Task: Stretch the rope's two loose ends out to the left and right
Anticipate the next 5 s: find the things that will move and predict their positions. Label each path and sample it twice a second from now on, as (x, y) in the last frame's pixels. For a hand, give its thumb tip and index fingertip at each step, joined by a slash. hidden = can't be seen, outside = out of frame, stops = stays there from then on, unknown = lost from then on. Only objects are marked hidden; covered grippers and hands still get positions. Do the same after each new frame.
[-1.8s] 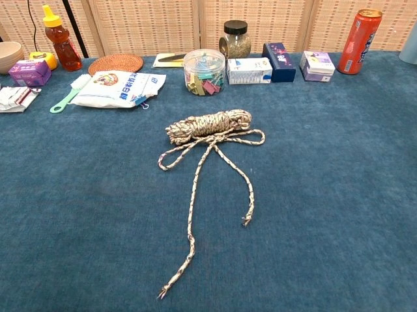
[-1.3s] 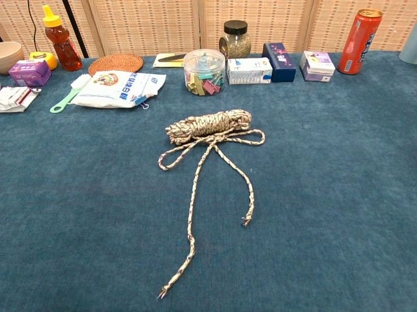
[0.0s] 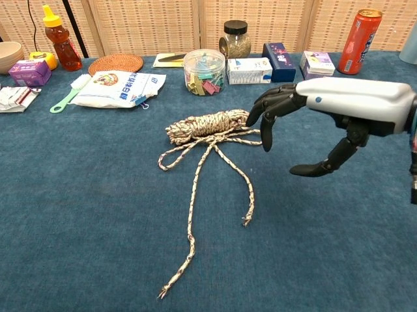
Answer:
right robot hand: (292, 170)/(267, 150) (259, 190)/(244, 186) (249, 196)/(235, 191) (245, 204)/(230, 198) (247, 211)/(231, 203) (251, 216)/(236, 206) (256, 219)/(242, 208) (255, 221)/(245, 211) (253, 222)/(247, 213) (253, 220)/(247, 213) (249, 214)/(245, 210)

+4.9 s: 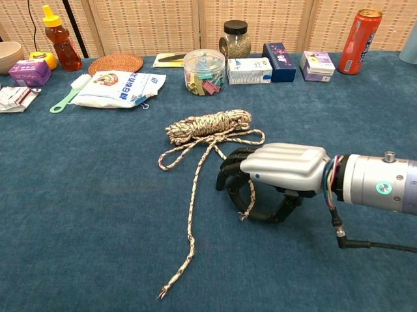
left robot hand: outside outside (0, 133)/(24, 109) (22, 160)/(61, 137) (60, 187)/(98, 164) (102, 194)/(137, 178) (136, 201)/(164, 191) (167, 206)/(191, 198) (179, 209)/(199, 202) (184, 209)/(200, 204) (187, 210)/(201, 207)
right robot hand: (249, 214)/(245, 211) (251, 211)/(247, 208) (256, 208)/(251, 205) (271, 203)/(267, 200) (289, 200)/(284, 196) (297, 197)/(293, 193) (301, 195)/(296, 191) (306, 192)/(301, 189) (310, 192)/(305, 189) (312, 191)/(307, 188) (315, 191)/(310, 188)

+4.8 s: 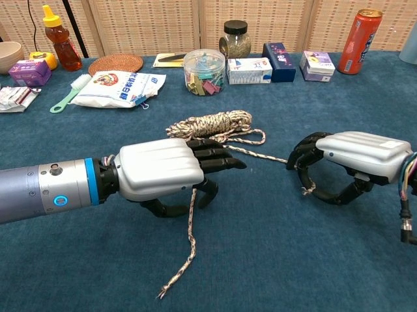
beige braided rope bundle: (214, 138) (214, 138) (214, 138) (214, 138) (212, 138) (205, 136) (202, 133) (199, 131) (203, 129) (208, 128) (204, 126)
left robot hand: (186, 210)/(201, 206) (188, 209)/(203, 207) (187, 208)/(194, 207) (187, 207)/(194, 207) (170, 192)/(177, 192) (133, 166)/(140, 165) (94, 147)/(101, 145) (44, 129)/(51, 127) (11, 112)/(13, 109) outside outside
right robot hand: (314, 191)/(309, 188) (316, 190)/(311, 187) (316, 190)/(311, 187) (317, 190)/(311, 187) (319, 185)/(314, 181) (322, 176)/(317, 172) (331, 164)/(326, 160) (356, 147)/(351, 143) (394, 132)/(390, 128) (416, 123)/(416, 119) (411, 119)/(408, 113)

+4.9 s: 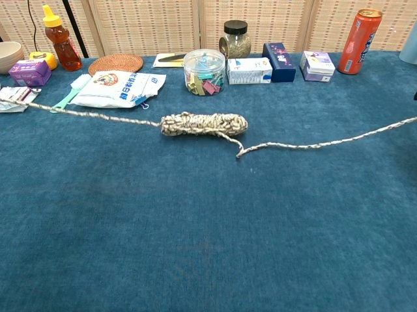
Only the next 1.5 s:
left robot hand: outside outside (11, 116)/(42, 57) (0, 111)/(9, 40)
right robot hand: (416, 118)/(416, 114) (385, 122)/(370, 107) (367, 124)/(339, 89) (397, 122)/(368, 44)

